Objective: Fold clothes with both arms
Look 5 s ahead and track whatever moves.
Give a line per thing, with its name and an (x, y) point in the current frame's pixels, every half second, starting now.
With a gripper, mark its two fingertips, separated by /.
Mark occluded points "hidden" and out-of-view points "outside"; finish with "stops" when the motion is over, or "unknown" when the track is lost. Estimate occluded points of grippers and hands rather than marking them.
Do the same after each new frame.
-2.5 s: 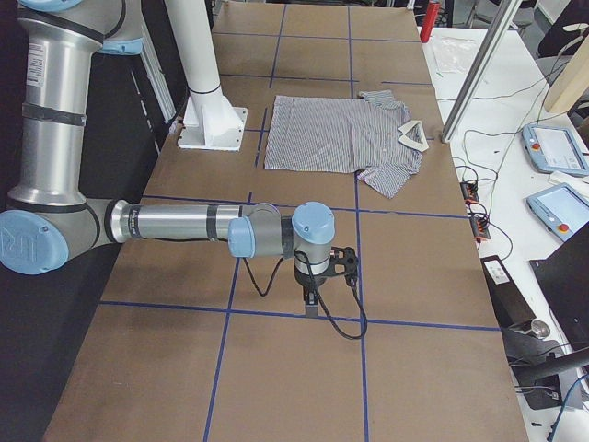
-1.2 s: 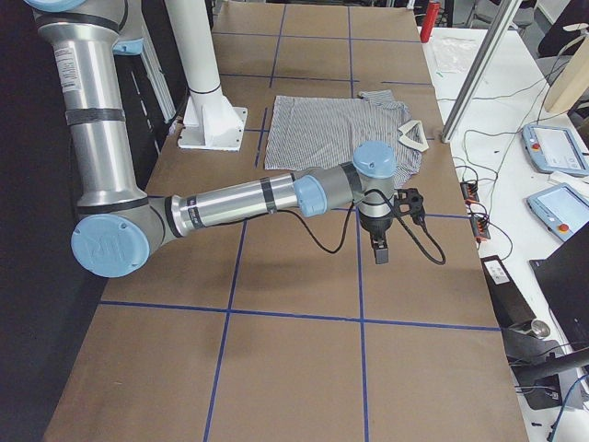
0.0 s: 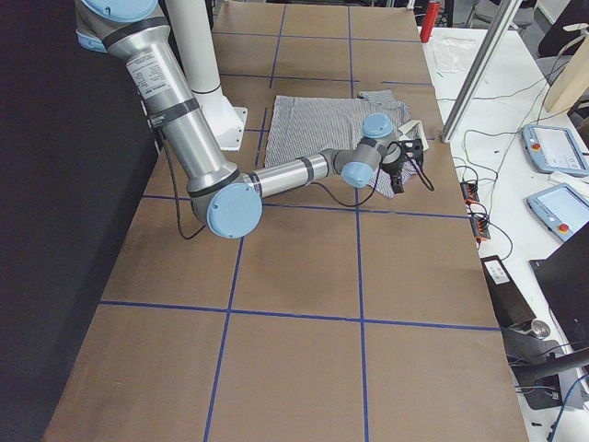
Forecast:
robot's left gripper: outside outside outside outside outside outside outside outside outside (384, 3)/(374, 12) (390, 29)/(385, 36)
robot's right gripper: (399, 172)/(401, 192) (394, 182)/(394, 196) (390, 187)/(390, 199) (388, 189)/(389, 200) (391, 189)/(391, 189) (395, 167)/(395, 167) (393, 149)/(392, 149) (392, 147)/(392, 147) (397, 138)/(395, 147) (407, 136)/(409, 153) (412, 158)/(420, 178)

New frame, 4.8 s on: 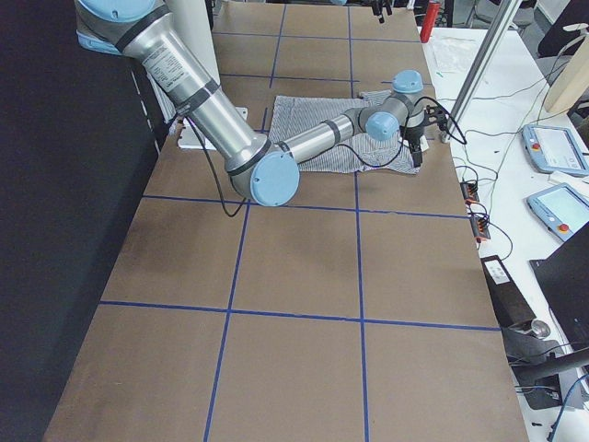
robot's left gripper: (389, 18)/(382, 26) (387, 52)/(385, 60) (389, 72)/(391, 80) (392, 79)/(392, 87) (392, 83)/(393, 90) (392, 85)/(393, 91) (391, 87)/(391, 93) (389, 89)/(390, 95) stops
robot's right gripper: (412, 148)/(417, 167) (410, 174)/(419, 196) (408, 181)/(418, 203) (408, 182)/(417, 204) (407, 184)/(417, 206) (407, 185)/(416, 207) stops

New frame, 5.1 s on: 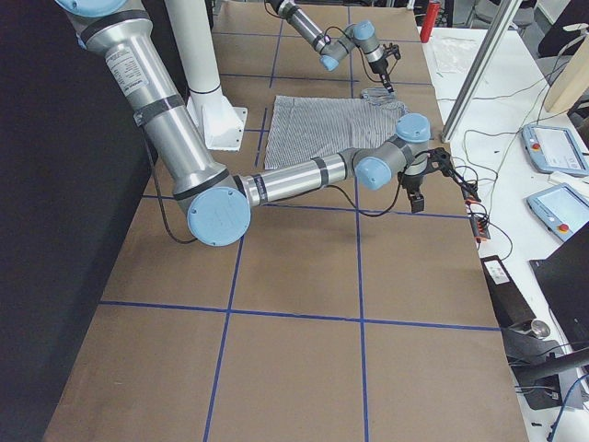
robot's left gripper: (391, 94)/(391, 94) (386, 111)/(386, 111) (386, 113)/(387, 114) (376, 98)/(375, 107) (351, 83)/(347, 91) (315, 84)/(310, 91) (291, 85)/(288, 92) (282, 92)/(280, 97) (281, 95)/(280, 99) stops
robot's right gripper: (406, 189)/(415, 211) (406, 189)/(415, 211) (406, 188)/(414, 211) (400, 169)/(405, 192) (354, 138)/(351, 160) (299, 130)/(294, 149) (278, 132)/(272, 149) stops

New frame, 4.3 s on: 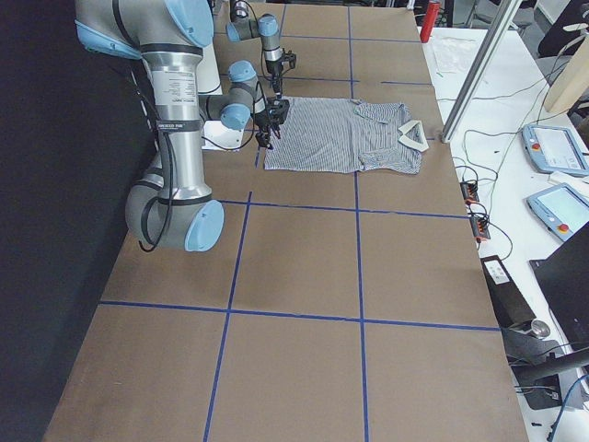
robot's right gripper: (278, 131)/(271, 149) (277, 131)/(271, 149) (277, 132)/(271, 149) (275, 147)/(269, 160) (270, 159)/(266, 168) (267, 162)/(264, 170) (269, 163)/(266, 170) (269, 164)/(266, 171) (271, 161)/(269, 168) stops

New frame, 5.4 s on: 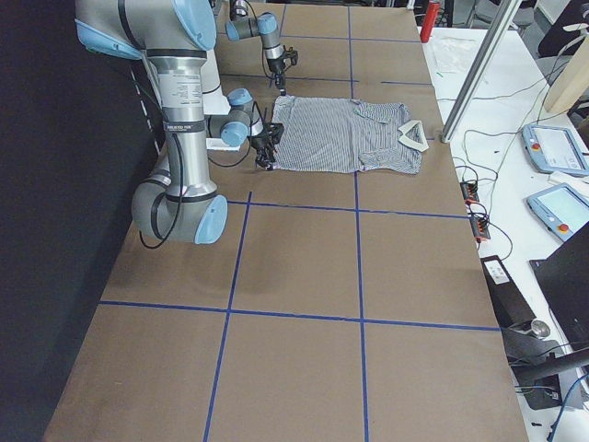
striped polo shirt: (341, 136) (341, 136) (341, 136) (339, 133) (327, 129) (319, 126) (331, 132) (339, 136) (343, 137) stops
robot's left gripper: (284, 97)/(284, 97) (284, 97)/(284, 97) (284, 97)/(284, 97) (284, 95)/(284, 95) (271, 66)/(271, 66) (269, 53)/(269, 53) (299, 53)/(299, 53) (335, 57)/(335, 58) (362, 77)/(362, 77) (369, 89)/(369, 89) (368, 97)/(368, 97)
robot's right gripper: (274, 163)/(271, 170) (273, 165)/(271, 171) (273, 165)/(272, 169) (272, 160)/(272, 160) (260, 133)/(259, 133) (261, 120)/(261, 121) (292, 122)/(291, 122) (328, 128)/(328, 128) (362, 149)/(361, 149) (370, 166)/(370, 167) (370, 173)/(370, 173)

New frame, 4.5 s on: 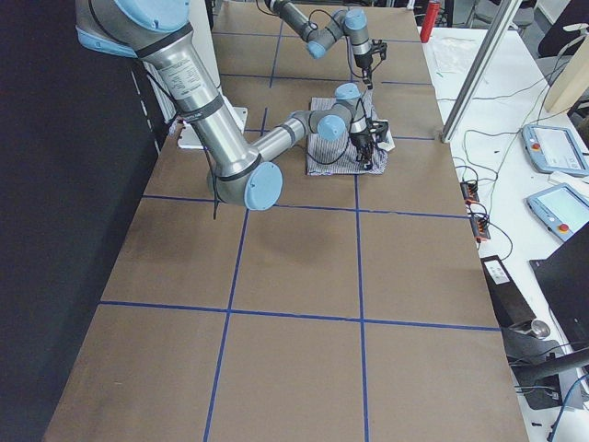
striped polo shirt: (347, 138) (347, 139) (347, 139) (347, 139) (347, 139) (347, 139) (347, 139) (347, 139) (350, 131) (355, 118) (360, 112)
robot's left gripper: (370, 90)/(370, 90) (367, 97)/(367, 97) (363, 88)/(360, 94) (340, 80)/(335, 88) (320, 96)/(319, 101) (319, 99)/(318, 103) (317, 100)/(316, 103) (314, 103)/(314, 104) (325, 94)/(325, 94) (363, 76)/(363, 76) (392, 77)/(392, 77)
robot's right gripper: (370, 167)/(370, 168) (370, 173)/(370, 174) (373, 162)/(372, 171) (371, 154)/(370, 171) stops

